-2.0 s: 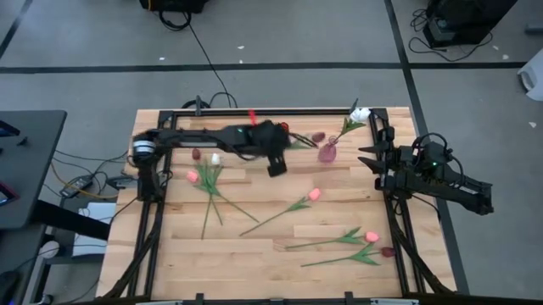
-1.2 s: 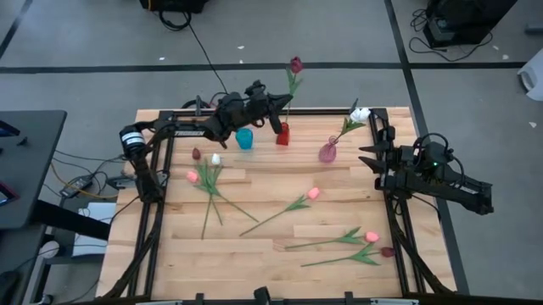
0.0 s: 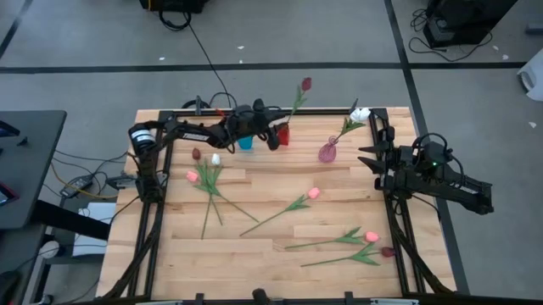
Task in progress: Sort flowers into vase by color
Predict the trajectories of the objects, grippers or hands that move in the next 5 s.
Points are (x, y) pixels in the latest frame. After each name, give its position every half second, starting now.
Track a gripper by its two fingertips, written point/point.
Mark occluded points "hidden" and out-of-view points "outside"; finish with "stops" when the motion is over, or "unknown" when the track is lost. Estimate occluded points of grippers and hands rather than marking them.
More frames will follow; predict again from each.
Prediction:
pink tulip: (289, 208) (289, 208) (289, 208) (291, 204) (297, 194) (267, 142) (248, 104) (248, 96) (254, 103) (255, 112) (253, 116)
robot's left gripper: (286, 116)/(289, 123) (280, 166)/(281, 173) (283, 208)/(285, 215) (284, 205)/(285, 211) (289, 194)/(289, 195) (259, 149)/(259, 149) (241, 111)/(241, 111) (246, 101)/(246, 101) (253, 112)/(253, 113) (251, 123)/(254, 126) (243, 124)/(247, 130)

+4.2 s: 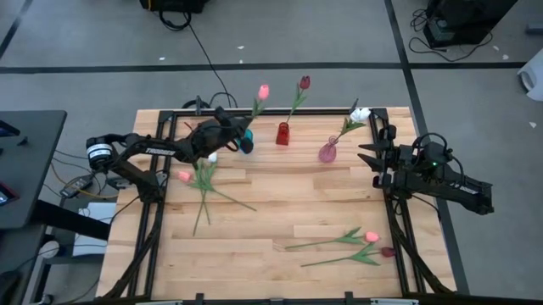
pink tulip: (210, 189) (210, 189) (210, 189) (210, 189) (210, 189) (210, 189) (210, 189) (210, 189) (214, 188) (236, 183) (245, 181)
dark red tulip: (199, 178) (199, 178) (199, 178) (199, 178) (199, 178) (199, 178) (199, 178) (199, 178) (204, 178) (227, 177) (235, 175)
white tulip: (206, 185) (206, 185) (206, 185) (206, 185) (206, 185) (206, 185) (206, 185) (206, 185) (210, 185) (228, 184) (236, 184)
robot's left gripper: (252, 118)/(253, 119) (248, 122)/(253, 127) (237, 131)/(242, 137) (236, 150)/(240, 157) (245, 154)/(248, 162) (235, 155)/(237, 164) (235, 163)/(237, 171) (236, 169)/(237, 176) (236, 169)/(237, 176) (234, 172)/(234, 180) (240, 188)/(240, 195)
robot's right gripper: (358, 155)/(359, 146) (358, 154)/(359, 146) (357, 154)/(358, 146) (351, 157)/(351, 149) (311, 162)/(312, 155) (274, 189)/(275, 182) (249, 210)/(250, 203) (250, 210)/(252, 204) (255, 207)/(256, 207) (287, 198)/(287, 198) (294, 191)/(294, 191)

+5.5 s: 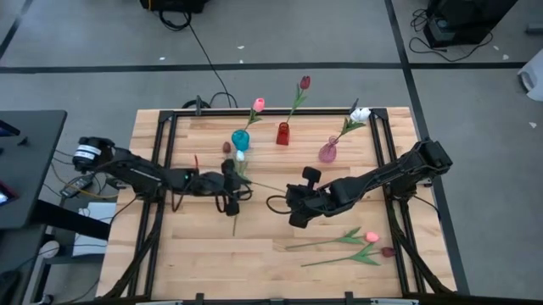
pink tulip: (246, 180) (247, 180) (248, 182) (247, 182) (247, 181) (250, 179) (260, 169) (256, 169) (256, 173) (256, 177) (253, 179)
dark red tulip: (232, 172) (233, 169) (232, 170) (232, 170) (232, 170) (236, 168) (249, 163) (242, 172) stops
white tulip: (238, 184) (238, 184) (238, 184) (238, 184) (238, 184) (240, 183) (251, 180) stops
robot's left gripper: (252, 184)/(253, 191) (249, 196)/(249, 202) (247, 191)/(247, 197) (238, 188)/(238, 194) (243, 195)/(244, 201) (250, 198)/(251, 205) (255, 202)/(254, 209) (258, 189)/(257, 197) (267, 189)/(266, 198) (269, 186)/(268, 194) (271, 183)/(270, 191)
robot's right gripper: (290, 194)/(290, 194) (287, 188)/(287, 188) (267, 202)/(268, 198) (257, 194)/(259, 187) (254, 190)/(256, 183) (258, 186)/(258, 185) (276, 175)/(276, 174) (269, 178)/(269, 178) (255, 187)/(255, 186) (264, 185)/(264, 184) (261, 185)/(261, 184)

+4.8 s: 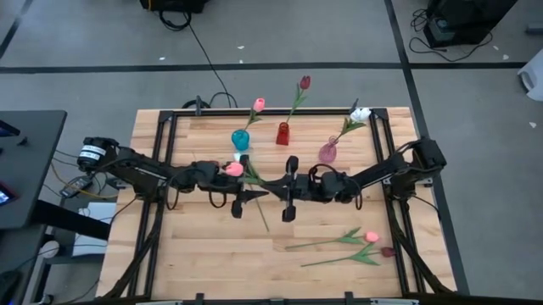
pink tulip: (254, 180) (253, 179) (253, 178) (271, 181) (280, 182) (277, 180) (277, 179) (277, 179) (277, 180) (277, 180) (250, 160)
robot's left gripper: (270, 184)/(269, 192) (271, 180)/(271, 188) (271, 185)/(271, 185) (268, 184)/(268, 184) (256, 177)/(256, 177) (260, 191)/(260, 193) (279, 186)/(279, 195) (284, 181)/(284, 192) (286, 183)/(286, 191) (285, 189)/(285, 189) (261, 166)/(261, 167)
robot's right gripper: (261, 185)/(261, 184) (260, 185)/(260, 185) (260, 186)/(260, 184) (260, 189)/(261, 185) (265, 185)/(266, 180) (266, 179)/(267, 178) (265, 178)/(265, 178) (265, 179)/(265, 179) (265, 179)/(265, 178) (264, 182)/(265, 177) (271, 180)/(276, 166)

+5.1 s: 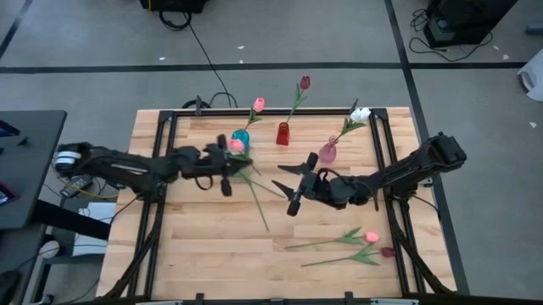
pink tulip: (243, 155) (225, 130) (227, 116) (237, 119) (235, 123) (234, 126) stops
robot's left gripper: (253, 161)/(253, 161) (232, 130)/(233, 131) (235, 118)/(235, 119) (240, 127)/(241, 128) (235, 125)/(240, 133) (223, 134)/(228, 142) (230, 152)/(232, 162) (223, 153)/(225, 162) (213, 157)/(215, 167) stops
robot's right gripper: (272, 180)/(278, 166) (271, 182)/(276, 169) (270, 183)/(275, 170) (270, 184)/(275, 172) (270, 184)/(275, 172) (272, 190)/(276, 178) (261, 185)/(264, 173) (247, 188)/(250, 177) (248, 183)/(252, 173) (249, 180)/(254, 172) (245, 182)/(249, 174)

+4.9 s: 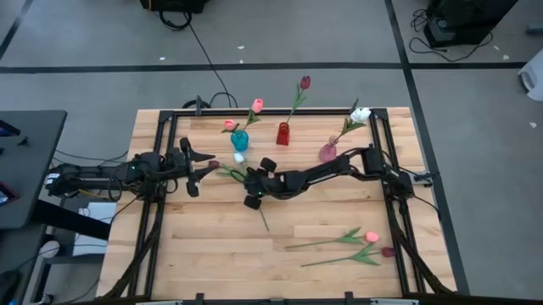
dark red tulip: (239, 175) (239, 174) (244, 168) (250, 167) (247, 170) (246, 171) (248, 173) (250, 173) (256, 170) (257, 169) (257, 164)
robot's left gripper: (216, 157)/(217, 167) (216, 158)/(218, 167) (216, 158)/(218, 168) (220, 167)/(219, 177) (234, 164)/(234, 174) (257, 174)/(257, 184) (261, 171)/(260, 181) (261, 174)/(261, 175) (266, 171)/(266, 172) (267, 169)/(267, 170) (266, 165)/(266, 168)
robot's right gripper: (246, 183)/(249, 175) (248, 179)/(249, 177) (254, 174)/(254, 173) (266, 178)/(266, 177) (264, 177)/(264, 176) (263, 179)/(263, 178) (263, 184)/(263, 184) (264, 182)/(265, 179) (263, 178)/(266, 171) (262, 174)/(266, 168) (263, 170)/(264, 169)

